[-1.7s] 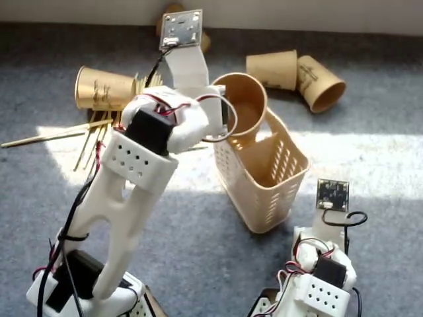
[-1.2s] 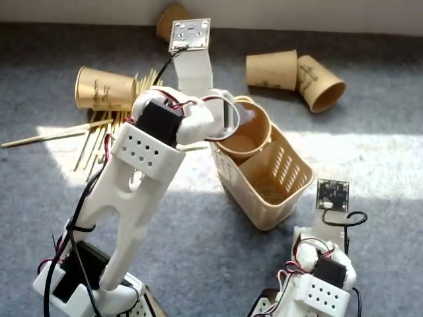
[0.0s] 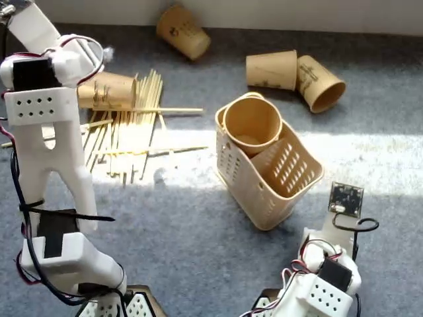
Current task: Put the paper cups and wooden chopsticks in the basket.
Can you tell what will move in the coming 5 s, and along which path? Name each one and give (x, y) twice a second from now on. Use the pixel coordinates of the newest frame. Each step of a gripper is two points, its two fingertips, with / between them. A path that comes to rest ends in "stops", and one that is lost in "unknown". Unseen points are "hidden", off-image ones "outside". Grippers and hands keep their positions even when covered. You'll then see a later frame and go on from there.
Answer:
brown paper cup: (106, 90) (106, 90) (108, 89) (122, 80) (119, 86) (109, 99) (101, 113) (104, 131) (106, 150) (105, 133) (159, 92)
wooden chopstick: (57, 133) (57, 133) (57, 133) (57, 133) (57, 133) (57, 133) (56, 136) (53, 144) (51, 151) stops
wooden chopstick: (148, 110) (148, 110) (148, 110) (149, 112) (148, 127) (147, 138) (148, 141) (152, 154) (156, 166) (157, 171) (157, 171)
wooden chopstick: (150, 150) (150, 150) (150, 150) (150, 150) (150, 150) (150, 150) (151, 153) (154, 161) (157, 170) (159, 173) (159, 173)
left gripper: (74, 81)/(109, 53) (71, 98)/(93, 81) (74, 103)/(93, 87) (87, 98)/(106, 83) (82, 85)/(113, 66) (78, 88)/(109, 69) (72, 101)/(91, 87) (79, 116)/(93, 107) (86, 130)/(96, 126) (87, 111)/(95, 109) (145, 68)/(153, 68)
right gripper: (326, 233)/(334, 235) (348, 238)/(355, 242) (346, 236)/(354, 240) (346, 236)/(354, 240) (345, 236)/(352, 240) (343, 234)/(350, 238) (343, 234)/(350, 238) (343, 234)/(350, 238) (342, 234)/(350, 238) (340, 232)/(347, 236) (338, 230)/(345, 234)

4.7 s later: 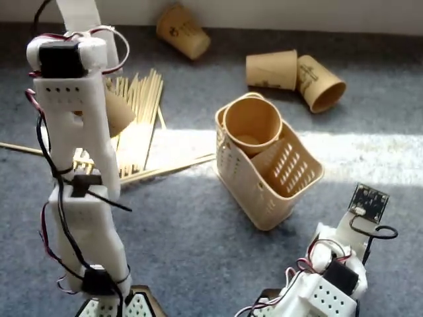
brown paper cup: (251, 128) (251, 128) (251, 128) (243, 133) (246, 130) (251, 127) (252, 131) stops
brown paper cup: (103, 110) (197, 80) (252, 97) (256, 109) (256, 101) (256, 101) (254, 121) stops
left gripper: (86, 87)/(94, 86) (184, 56)/(192, 57) (244, 72)/(252, 75) (252, 92)/(259, 96) (254, 102)/(261, 108) (252, 98)/(260, 103) (246, 90)/(281, 109) (246, 62)/(296, 75) (115, 58)/(144, 59) (51, 112)/(75, 107) (39, 133)/(66, 121)
right gripper: (338, 230)/(345, 234) (338, 230)/(345, 234) (338, 230)/(345, 234) (338, 230)/(345, 234) (338, 230)/(345, 234) (338, 230)/(345, 234) (338, 230)/(345, 234) (336, 229)/(343, 233) (335, 229)/(343, 232) (335, 229)/(343, 232) (330, 222)/(342, 227)

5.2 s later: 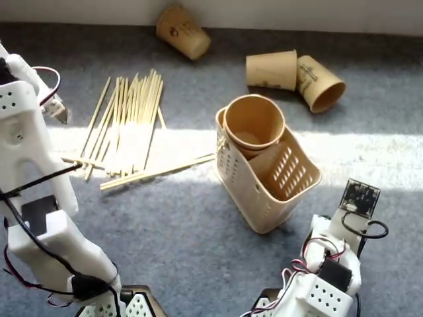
brown paper cup: (252, 131) (252, 131) (252, 131) (235, 127) (241, 128) (247, 130) (253, 131) stops
brown paper cup: (254, 124) (254, 124) (254, 124) (233, 119) (240, 121) (247, 123) (253, 125) stops
beige plastic basket: (264, 164) (264, 164) (264, 164) (251, 163) (256, 164) (261, 165) (264, 165) stops
left gripper: (36, 137)/(65, 122) (53, 157)/(74, 144) (78, 197)/(94, 182) (94, 201)/(106, 190) (96, 202)/(107, 191) (98, 203)/(109, 193) stops
right gripper: (327, 218)/(341, 224) (311, 211)/(330, 216) (315, 203)/(333, 207) (297, 185)/(324, 186) (299, 168)/(325, 168) (302, 152)/(327, 149) (304, 137)/(329, 133) (306, 131)/(335, 125) (309, 147)/(336, 139) (296, 157)/(320, 145) (292, 161)/(312, 149)

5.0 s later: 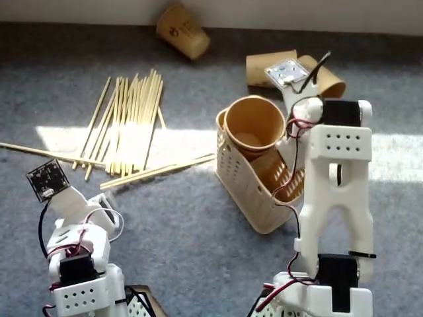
brown paper cup: (253, 131) (250, 132) (197, 158) (178, 163) (185, 143) (223, 139) (220, 142) stops
brown paper cup: (254, 125) (251, 126) (194, 153) (174, 157) (180, 135) (225, 133) (220, 136) stops
beige plastic basket: (265, 165) (262, 166) (216, 182) (199, 186) (210, 180) (233, 175) stops
right gripper: (292, 161)/(312, 149) (291, 162)/(303, 154) (246, 180)/(255, 175) (229, 186)/(237, 180) (238, 165)/(246, 160) (262, 170)/(270, 168) (256, 175)/(269, 171) (272, 155)/(298, 154) (293, 133)/(327, 133) (325, 101)/(353, 104) (319, 98)/(341, 99)

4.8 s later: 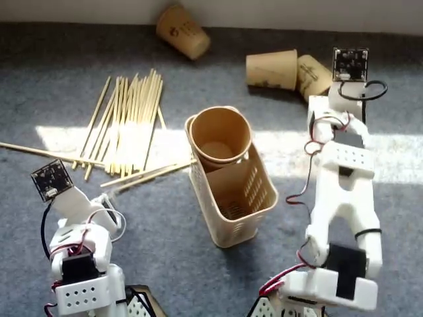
brown paper cup: (320, 84) (320, 84) (320, 81) (325, 76) (338, 72) (340, 58) (300, 35) (273, 41) (250, 54) (227, 67) (230, 92)
left gripper: (101, 203)/(114, 191) (102, 203)/(114, 192) (102, 203)/(114, 193) (102, 203)/(114, 193) (102, 203)/(114, 193) (102, 204)/(115, 193) (105, 204)/(118, 195) (107, 204)/(120, 195) (110, 205)/(123, 196) stops
right gripper: (319, 99)/(342, 100) (319, 96)/(339, 98) (321, 91)/(335, 94) (329, 86)/(337, 88) (342, 78)/(350, 80) (349, 64)/(357, 66) (315, 45)/(323, 46) (296, 57)/(303, 55) (282, 77)/(288, 72) (267, 96)/(272, 89) (260, 115)/(265, 107)

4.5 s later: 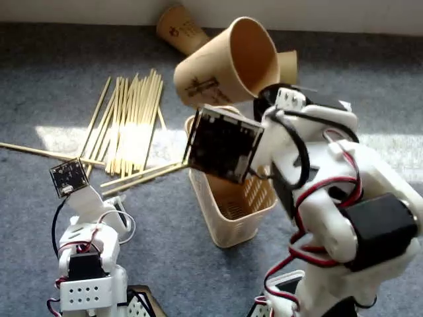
brown paper cup: (219, 142) (219, 142) (218, 142) (217, 138) (216, 131) (216, 138) (224, 134) (232, 130) (232, 130) (227, 134) (222, 137)
brown paper cup: (220, 136) (219, 136) (219, 136) (217, 131) (216, 123) (217, 131) (226, 126) (235, 121) (235, 122) (229, 126) (223, 130)
brown paper cup: (227, 67) (230, 92) (232, 117) (232, 120) (235, 86) (227, 105) (237, 101) (248, 97) (247, 101) (238, 110) (230, 119)
beige plastic basket: (231, 177) (230, 177) (229, 177) (225, 174) (223, 170) (223, 175) (226, 172) (229, 169) (229, 169) (226, 172) (224, 175)
right gripper: (267, 96)/(272, 89) (260, 115)/(265, 107) (254, 134)/(257, 126) (242, 133)/(243, 126) (243, 102)/(246, 94) (243, 115)/(250, 92) (249, 115)/(254, 97) (254, 115)/(258, 101) (252, 121)/(254, 108) (244, 130)/(246, 116) (236, 140)/(237, 124)

